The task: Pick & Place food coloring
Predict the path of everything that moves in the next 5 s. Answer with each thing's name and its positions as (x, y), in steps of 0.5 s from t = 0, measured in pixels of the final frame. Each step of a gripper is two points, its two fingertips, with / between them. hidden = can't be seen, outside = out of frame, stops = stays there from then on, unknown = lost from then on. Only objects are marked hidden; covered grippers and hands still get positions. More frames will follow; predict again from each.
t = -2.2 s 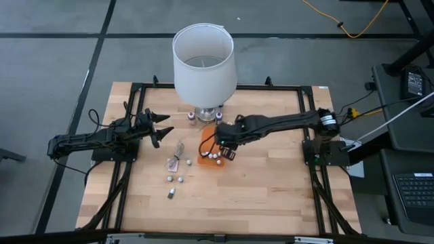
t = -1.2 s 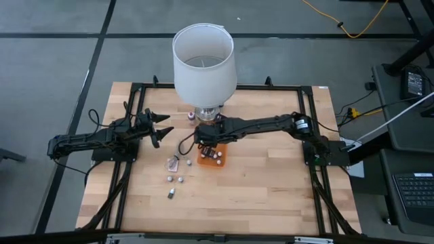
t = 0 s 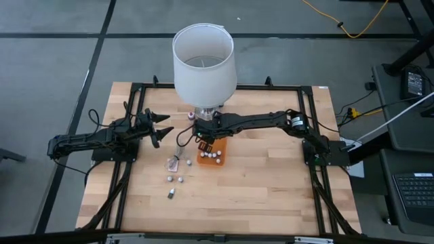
robot's right gripper: (206, 135)/(208, 130) (205, 136)/(209, 129) (203, 133)/(207, 126) (209, 134)/(214, 127) (231, 134)/(236, 126) (242, 128)/(244, 121) (241, 114)/(245, 103) (235, 102)/(239, 94) (224, 99)/(227, 91) (217, 101)/(220, 93) (219, 100)/(220, 96)

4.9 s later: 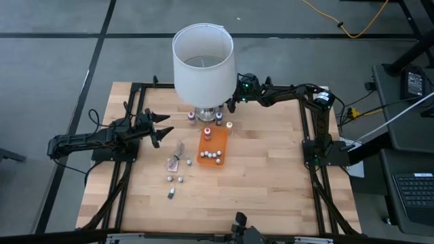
blue food coloring bottle: (221, 102) (224, 103) (235, 107) (250, 114) (250, 142) (239, 148) (230, 143) (223, 139) (218, 138) (215, 136) (213, 135)
robot's right gripper: (219, 100)/(220, 95) (221, 98)/(222, 95) (234, 98)/(237, 96) (248, 111)/(250, 108) (247, 139)/(249, 136) (237, 147)/(239, 143) (225, 137)/(229, 133) (217, 135)/(221, 132) (215, 135)/(219, 132) (213, 133)/(217, 130) (211, 131)/(215, 128)

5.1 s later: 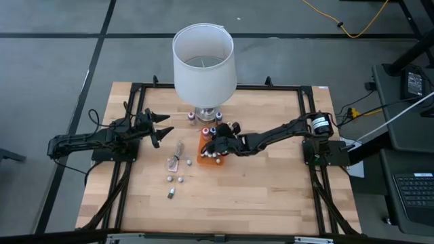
yellow food coloring bottle: (229, 128) (229, 128) hidden hidden (229, 128) (229, 128) (229, 128) (229, 128) (230, 128) (237, 131) (237, 140)
robot's right gripper: (211, 132)/(215, 129) (209, 133)/(215, 129) (208, 131)/(215, 125) (217, 134)/(222, 125) (240, 139)/(241, 130) (241, 133)/(241, 124) (234, 130)/(233, 121) (228, 129)/(227, 121) (229, 128)/(228, 124) (237, 127)/(238, 123) (237, 144)/(237, 139)

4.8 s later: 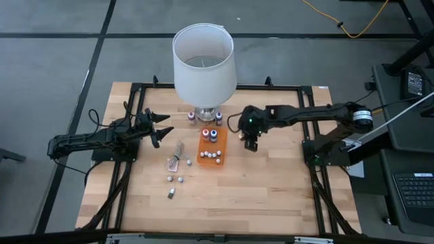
yellow food coloring bottle: (242, 138) (229, 142) (222, 141) (220, 139) stops
robot's right gripper: (241, 139)/(242, 135) (226, 140)/(227, 135) (219, 139)/(221, 134) (221, 136)/(223, 132) (221, 135)/(223, 131) (219, 137)/(222, 132) (218, 136)/(222, 128) (225, 137)/(227, 127) (236, 125)/(237, 115) (236, 121)/(238, 111) (228, 119)/(230, 111)

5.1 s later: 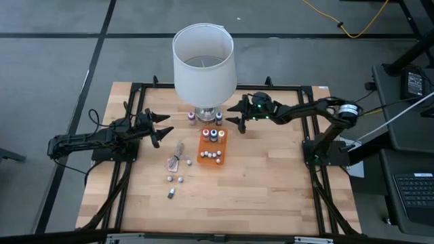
purple food coloring bottle: (219, 119) (219, 119) (219, 119) (230, 119) (241, 131) (245, 147) (237, 151) (221, 144) (213, 144) (206, 144) (205, 143)
robot's right gripper: (226, 119)/(227, 111) (218, 118)/(220, 110) (217, 118)/(218, 113) (226, 112)/(228, 109) (240, 129)/(242, 125) (244, 148)/(246, 144) (234, 149)/(236, 144) (219, 142)/(221, 137) (207, 146)/(210, 142) (204, 142)/(206, 138) (203, 141)/(206, 137)

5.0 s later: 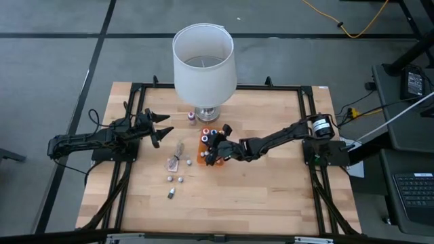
robot's right gripper: (203, 141)/(205, 137) (202, 142)/(205, 137) (200, 143)/(204, 137) (201, 140)/(205, 132) (210, 143)/(214, 134) (241, 131)/(247, 118) (265, 111)/(274, 102) (275, 106)/(286, 100) (279, 106)/(290, 102) (284, 102)/(295, 98) (285, 101)/(296, 97)

